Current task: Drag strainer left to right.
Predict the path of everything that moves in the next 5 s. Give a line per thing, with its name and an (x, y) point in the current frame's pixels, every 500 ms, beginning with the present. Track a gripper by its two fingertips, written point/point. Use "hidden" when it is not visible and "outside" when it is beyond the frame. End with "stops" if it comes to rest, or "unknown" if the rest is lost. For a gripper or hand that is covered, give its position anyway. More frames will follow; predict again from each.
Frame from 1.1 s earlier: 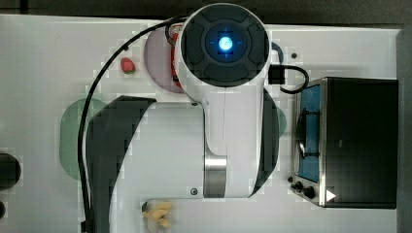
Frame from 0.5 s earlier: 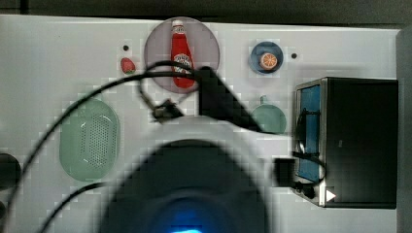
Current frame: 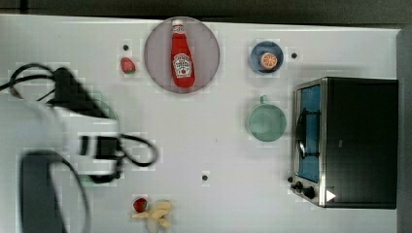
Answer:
green oval strainer: (89, 139) (89, 139) (89, 139) (90, 139) (92, 138) (94, 138) (109, 140) (141, 139) (166, 141) (193, 140) (214, 139)
gripper: (112, 159)/(83, 122) (66, 170)/(55, 134) (68, 165)/(63, 135) (89, 156)/(89, 129) (109, 144)/(112, 118) (113, 151)/(116, 125) (129, 150)/(131, 125) (160, 145)/(161, 120) (186, 150)/(185, 125) (209, 146)/(209, 121) (232, 149)/(229, 123)

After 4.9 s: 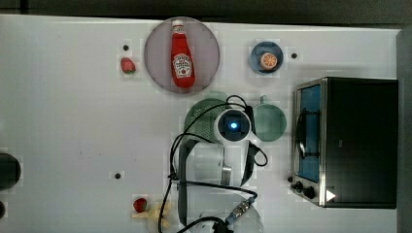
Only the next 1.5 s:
gripper: (229, 148)/(227, 123) (233, 150)/(228, 125) (210, 147)/(197, 121) (219, 156)/(192, 124)

